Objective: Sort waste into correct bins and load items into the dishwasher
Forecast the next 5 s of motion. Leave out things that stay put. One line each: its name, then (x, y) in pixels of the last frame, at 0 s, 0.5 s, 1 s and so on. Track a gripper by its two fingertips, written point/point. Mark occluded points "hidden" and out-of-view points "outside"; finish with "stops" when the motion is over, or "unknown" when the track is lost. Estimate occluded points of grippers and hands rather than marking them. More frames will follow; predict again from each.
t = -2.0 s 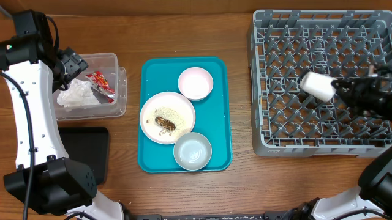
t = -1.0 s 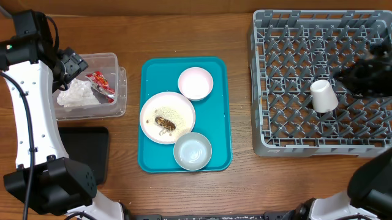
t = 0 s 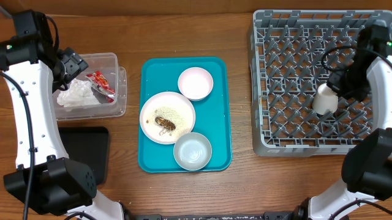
robot's right gripper: (336, 93)/(336, 93) (337, 83)/(337, 83) (329, 90)/(329, 90) (341, 96)/(341, 96) (323, 66)/(336, 76) (269, 74)/(293, 83) (219, 84)/(247, 84) (186, 95)/(214, 91) (183, 117)/(210, 116) (166, 152)/(186, 147) (171, 154)/(186, 151)

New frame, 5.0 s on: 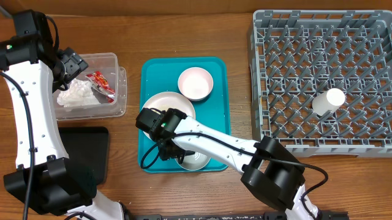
robot's right gripper: (171, 154)/(186, 150) (173, 155)/(183, 153) (181, 149)/(181, 149) (190, 109)/(190, 109) (255, 60)/(255, 60) (324, 21)/(324, 21) (339, 12)/(339, 12) (266, 30)/(276, 33) (192, 61)/(209, 61) (173, 74)/(189, 74) (176, 78)/(186, 79)

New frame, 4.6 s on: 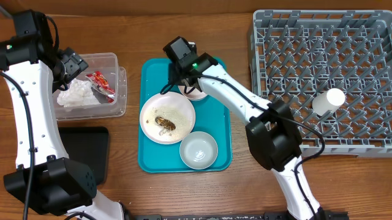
pink bowl: (195, 84) (195, 84) (195, 84) (195, 84) (196, 82) (236, 55) (306, 16) (307, 37) (319, 44) (326, 52) (326, 64)
robot's right gripper: (174, 76)/(188, 76) (176, 80)/(186, 80) (177, 82)/(187, 82) (179, 83)/(186, 84) (182, 80)/(182, 80) (197, 46)/(197, 46) (310, 4)/(310, 4) (313, 28)/(313, 28) (332, 36)/(332, 37) (354, 45)/(355, 53) outside

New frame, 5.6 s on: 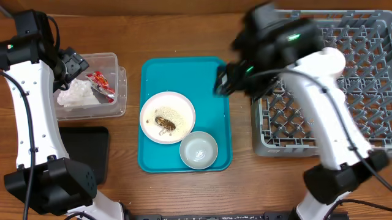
grey bowl: (198, 150) (198, 150) (198, 150) (197, 151) (195, 151) (195, 151) (199, 142) (241, 110) (357, 63) (375, 59) (370, 68)
robot's right gripper: (217, 91)/(246, 91) (172, 149)/(190, 143) (174, 155)/(190, 152) (179, 162)/(184, 161) (175, 130)/(186, 129) (167, 157)/(180, 154) (180, 157)/(180, 157) (216, 91)/(217, 91) (368, 48)/(368, 48) (374, 48)/(374, 49) (380, 62)/(380, 63)

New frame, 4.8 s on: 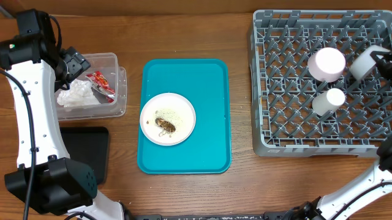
grey bowl: (368, 62) (372, 76) (376, 89) (377, 99) (377, 101) (377, 101) (377, 99) (377, 98) (378, 95) (378, 92) (379, 91)
robot's right gripper: (372, 55)/(372, 55) (382, 68)/(381, 69) (388, 75)/(387, 89) outside (279, 59)/(301, 69) (247, 78)/(269, 85) (252, 90)/(256, 91) (254, 93)/(256, 93) (257, 98)/(260, 98) (255, 102)/(267, 99) (249, 86)/(273, 84)

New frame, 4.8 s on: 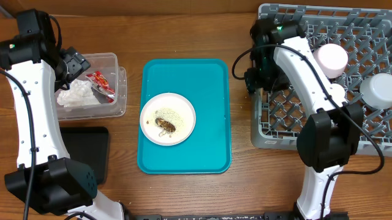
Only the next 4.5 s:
robot's right gripper: (252, 94)/(273, 91) (229, 75)/(258, 76) (201, 79)/(224, 79) (199, 77)/(223, 77) (201, 78)/(226, 78) (201, 79)/(227, 79) (181, 96)/(208, 95) (178, 105)/(206, 104) (187, 87)/(216, 91) (300, 41)/(332, 57)

